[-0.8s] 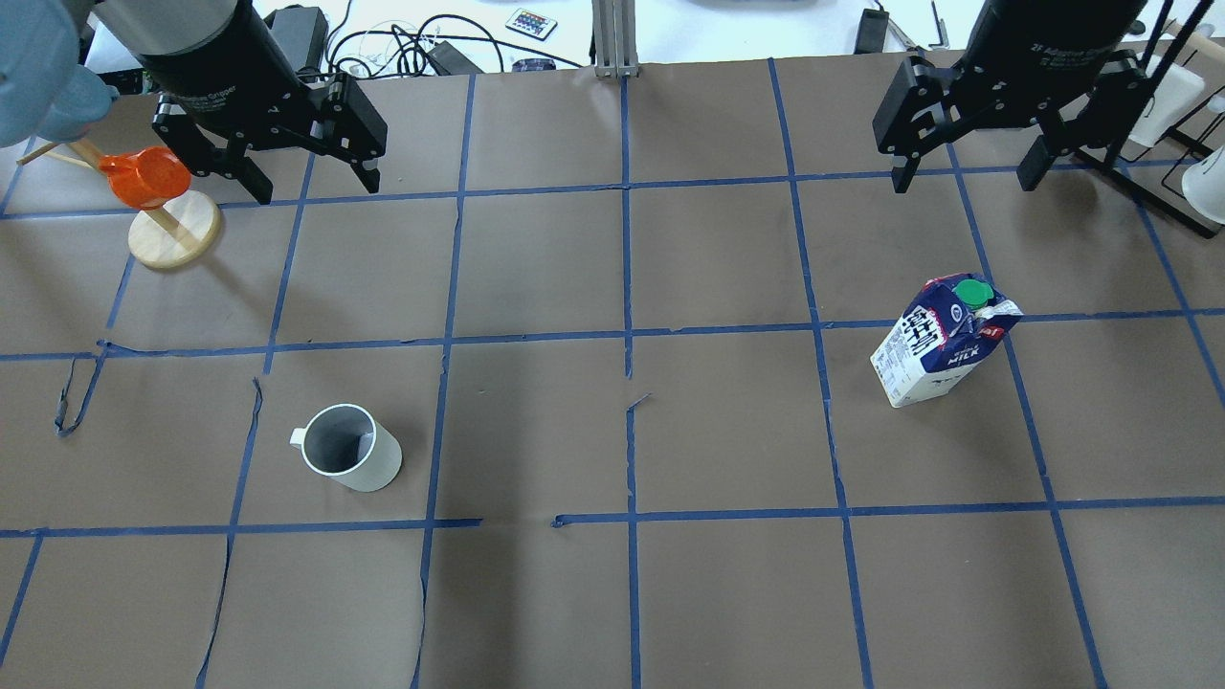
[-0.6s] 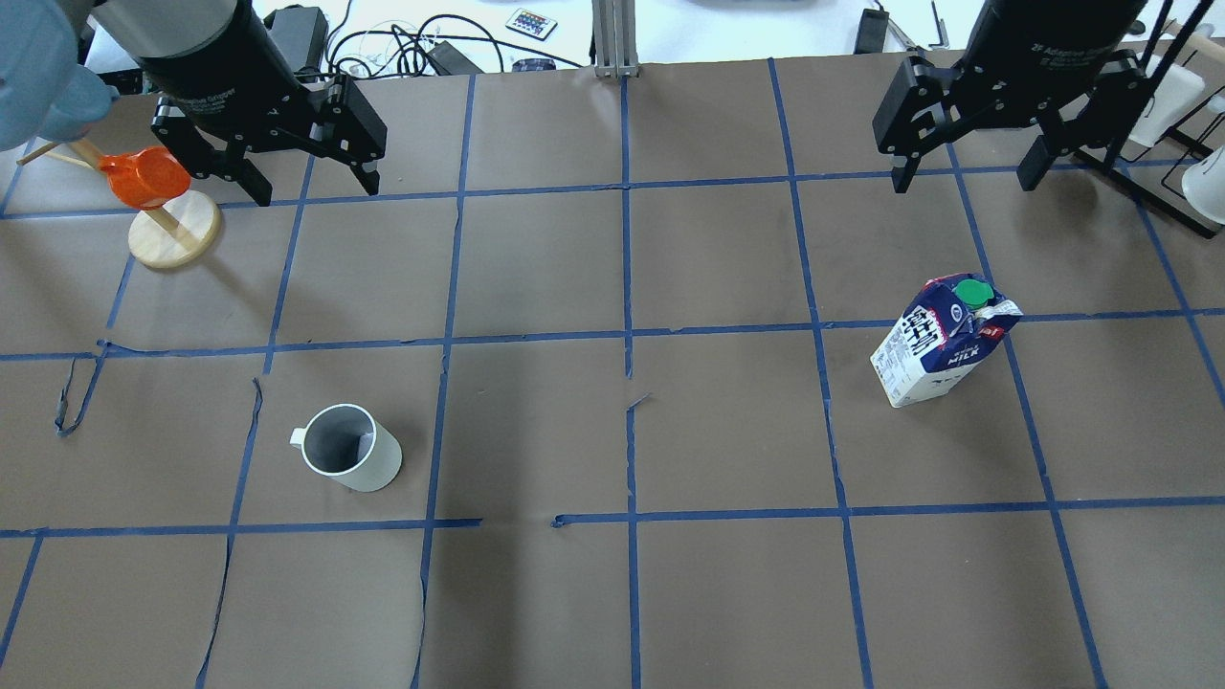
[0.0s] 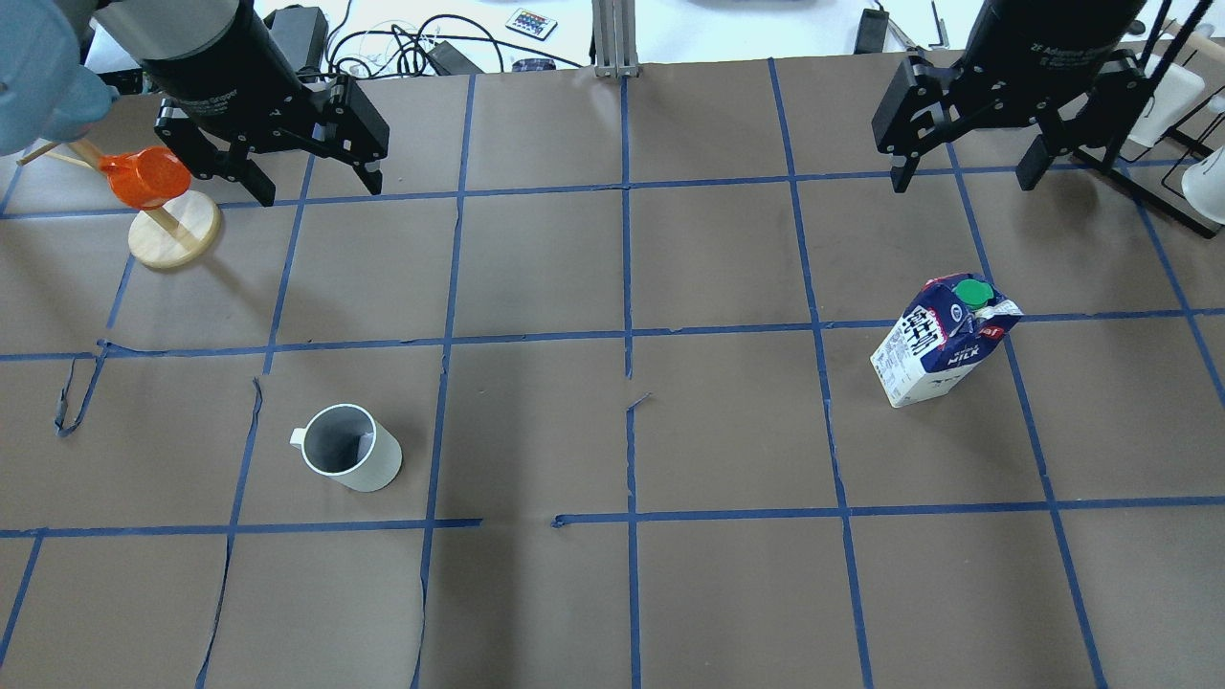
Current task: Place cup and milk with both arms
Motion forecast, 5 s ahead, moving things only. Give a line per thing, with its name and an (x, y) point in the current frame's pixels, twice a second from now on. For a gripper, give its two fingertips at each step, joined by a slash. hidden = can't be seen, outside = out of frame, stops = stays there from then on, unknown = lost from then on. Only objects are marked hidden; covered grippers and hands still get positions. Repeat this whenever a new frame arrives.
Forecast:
white mug: (350, 448) (350, 448) (350, 448) (350, 448) (350, 448) (350, 448) (349, 448) (339, 446) (434, 437) (534, 427) (621, 420)
robot's left gripper: (276, 198)/(374, 186) (267, 193)/(367, 181) (265, 195)/(365, 182) (255, 200)/(356, 190) (288, 294)/(375, 286) (319, 408)/(397, 407) (341, 435)/(396, 436) (369, 432)/(372, 432) (435, 389)/(439, 388) (593, 382)/(596, 381) (655, 407)/(658, 405)
robot's right gripper: (901, 184)/(1017, 183) (901, 184)/(1017, 183) (901, 184)/(1017, 183) (901, 185)/(1017, 184) (901, 183)/(1017, 182) (901, 181)/(1017, 181) (903, 184)/(1018, 183) (913, 194)/(1024, 196) (966, 227)/(1060, 214) (945, 282)/(1025, 263) (929, 325)/(1004, 306)

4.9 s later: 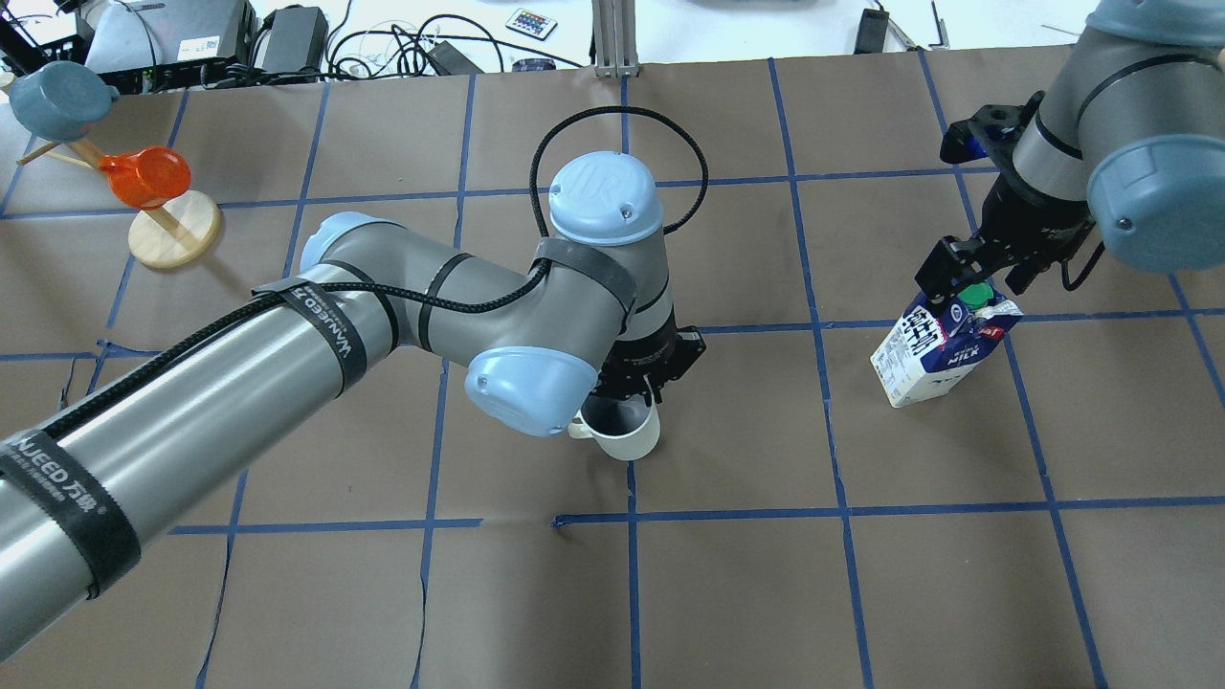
blue and white milk carton: (942, 341) (942, 341) (942, 341) (941, 327) (903, 310) (843, 308) (775, 340) (725, 375) (716, 383) stops
robot's left gripper: (653, 403)/(657, 402) (646, 418)/(685, 402) (569, 314)/(644, 285) (388, 180)/(479, 157) (267, 214)/(369, 195) (260, 232)/(362, 213) (268, 209)/(367, 196) stops
robot's right gripper: (931, 320)/(1006, 301) (929, 325)/(1001, 306) (940, 311)/(988, 299) (947, 296)/(978, 289) (902, 266)/(935, 266) (813, 273)/(846, 276) (742, 315)/(775, 315) (711, 347)/(745, 346) (701, 350)/(748, 349) (719, 293)/(808, 290) (800, 236)/(901, 234)

